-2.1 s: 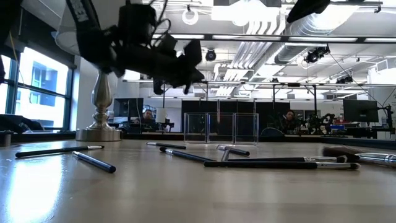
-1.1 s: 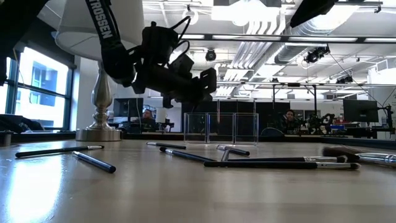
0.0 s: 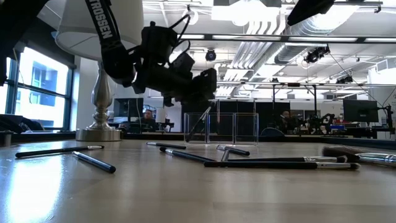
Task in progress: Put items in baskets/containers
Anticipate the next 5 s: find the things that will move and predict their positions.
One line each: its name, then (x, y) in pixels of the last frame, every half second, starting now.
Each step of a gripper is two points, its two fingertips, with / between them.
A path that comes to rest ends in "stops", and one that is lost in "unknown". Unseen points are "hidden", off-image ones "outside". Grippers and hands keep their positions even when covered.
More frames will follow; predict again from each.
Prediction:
large fluffy makeup brush: (375, 159) (375, 159) (375, 159) (375, 159) (375, 159) (375, 159) (375, 159) (375, 159) (377, 159) (338, 121) (288, 73)
robot's left gripper: (209, 97)/(215, 95) (216, 42)/(223, 40) (244, 58)/(245, 58) (162, 114)/(162, 114) (78, 111)/(78, 111) (80, 82)/(80, 82) (80, 84)/(80, 84) (80, 83)/(80, 83) (82, 83)/(82, 83) (90, 81)/(90, 81) (112, 67)/(112, 67)
robot's right gripper: (289, 21)/(288, 24) (292, 22)/(292, 26) (296, 32)/(297, 38) (303, 75)/(303, 76) (346, 99)/(346, 99) outside outside (382, 158)/outside outside (338, 115)/(341, 116) (282, 73)/(284, 74)

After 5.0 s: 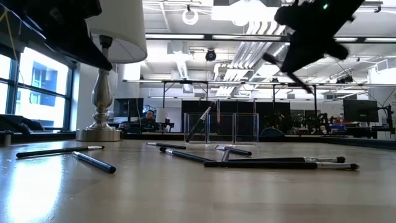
large fluffy makeup brush: (288, 73) (254, 72) (242, 93) (237, 117) stops
robot's left gripper: (112, 67)/(112, 67) (112, 68)/(112, 68) (114, 67)/(114, 67) (113, 67)/(113, 67) (101, 69)/(101, 69) (99, 69)/(99, 69) (99, 69)/(99, 69) (102, 65)/(102, 65) (129, 64)/(129, 64) (59, 110)/(59, 110) (61, 123)/(67, 123)
robot's right gripper: (282, 73)/(284, 74) (250, 69)/(250, 70) (239, 93)/(240, 94) (238, 93)/(241, 96) (239, 77)/(242, 80) (248, 40)/(249, 45) (251, 41)/(252, 41) (293, 82)/(294, 82) (343, 132)/(343, 132) (319, 130)/(319, 130) (299, 117)/(299, 117)

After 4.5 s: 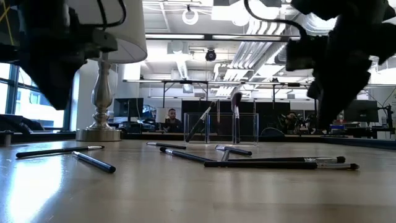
thin black makeup brush: (60, 151) (63, 151) (66, 151) (69, 151) (76, 151) (81, 151) (82, 151) (83, 151) (85, 151) stops
robot's left gripper: (59, 110)/(59, 110) (61, 123)/(67, 123) (51, 151)/(63, 152) (68, 161)/(68, 161) (74, 161)/(74, 161) (77, 160)/(77, 160) (80, 158)/(80, 158) stops
robot's right gripper: (319, 130)/(319, 130) (299, 117)/(299, 117) (296, 115)/(296, 115) (268, 99)/(268, 99) (198, 96)/(198, 96) (148, 134)/(148, 134) (148, 135)/(148, 135) (145, 154)/(145, 151) (145, 161)/(145, 159) (147, 160)/(147, 160) (153, 151)/(154, 150)

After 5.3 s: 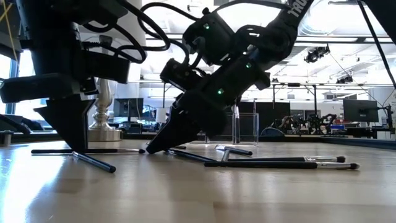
thin black makeup brush: (88, 151) (94, 151) (99, 151) (104, 151) (101, 141) (97, 142) (105, 135) (166, 96) (232, 59) (236, 67) (225, 85)
robot's left gripper: (84, 159)/(83, 160) (95, 157)/(95, 158) (101, 155)/(100, 156) (106, 145)/(105, 150) (98, 147)/(94, 153) (88, 154)/(87, 154) (95, 148)/(95, 148) (179, 76)/(179, 76) (250, 54)/(251, 54) (236, 72)/(236, 72) (225, 89)/(226, 89)
robot's right gripper: (149, 152)/(150, 148) (150, 154)/(150, 151) (159, 162)/(159, 162) (151, 149)/(151, 149) (147, 133)/(147, 133) (146, 132)/(146, 132) (182, 104)/(182, 104) (267, 84)/(267, 84) (308, 62)/(308, 62) (300, 61)/(300, 62) (289, 67)/(289, 67)

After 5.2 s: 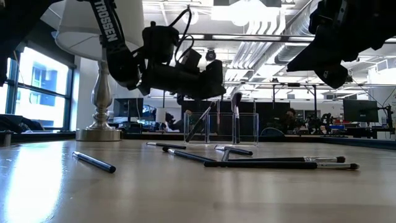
thin black makeup brush: (222, 92) (225, 123) stops
black makeup brush with long silver ferrule: (233, 150) (233, 150) (233, 150) (233, 150) (233, 150) (233, 150) (233, 150) (233, 150) (233, 150) (230, 150) (225, 151)
glossy black makeup brush: (225, 155) (225, 155) (225, 155) (225, 155) (225, 155) (225, 155) (225, 155) (225, 155) (225, 155) (219, 155) (207, 155)
robot's left gripper: (224, 92)/(226, 90) (233, 71)/(236, 69) (250, 50)/(253, 49) (174, 103)/(175, 103) (127, 122)/(127, 122) (99, 99)/(99, 99) (98, 96)/(98, 96) (95, 96)/(95, 96) (95, 96)/(95, 96) (96, 96)/(96, 96) (111, 87)/(111, 87)
robot's right gripper: (288, 67)/(288, 67) (288, 67)/(288, 67) (290, 67)/(290, 67) (289, 66)/(289, 66) (249, 53)/(249, 53) (230, 94)/(230, 94) (241, 134)/(246, 133) (238, 150)/(248, 149) (236, 149)/(247, 149) (236, 149)/(245, 148) (247, 169)/(248, 169)

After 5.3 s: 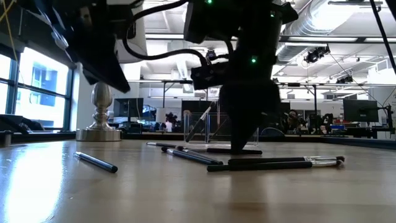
black makeup brush with long silver ferrule: (222, 151) (214, 152) (204, 153) (200, 153) (197, 152) (193, 151) (189, 145) (193, 134) (211, 116) (233, 96) (242, 88)
long black makeup brush with round tip: (276, 165) (287, 169) stops
black eyeshadow brush: (189, 156) (178, 157) (174, 157) (163, 157) stops
glossy black makeup brush: (200, 155) (212, 160) stops
robot's left gripper: (129, 91)/(129, 91) (149, 112)/(149, 112) (156, 138)/(157, 138) (155, 151)/(154, 154) (153, 156)/(149, 159) (139, 165)/(139, 165) (143, 150)/(143, 150) (150, 128)/(150, 128) (176, 104)/(176, 104) (213, 88)/(213, 88) (226, 77)/(226, 77)
robot's right gripper: (247, 172)/(247, 171) (244, 175)/(244, 175) (230, 173)/(230, 173) (222, 170)/(222, 170) (218, 160)/(218, 160) (210, 150)/(210, 150) (222, 128)/(222, 127) (268, 93)/(268, 91) (326, 109)/(325, 109) (290, 73)/(290, 72) (264, 68)/(260, 62)

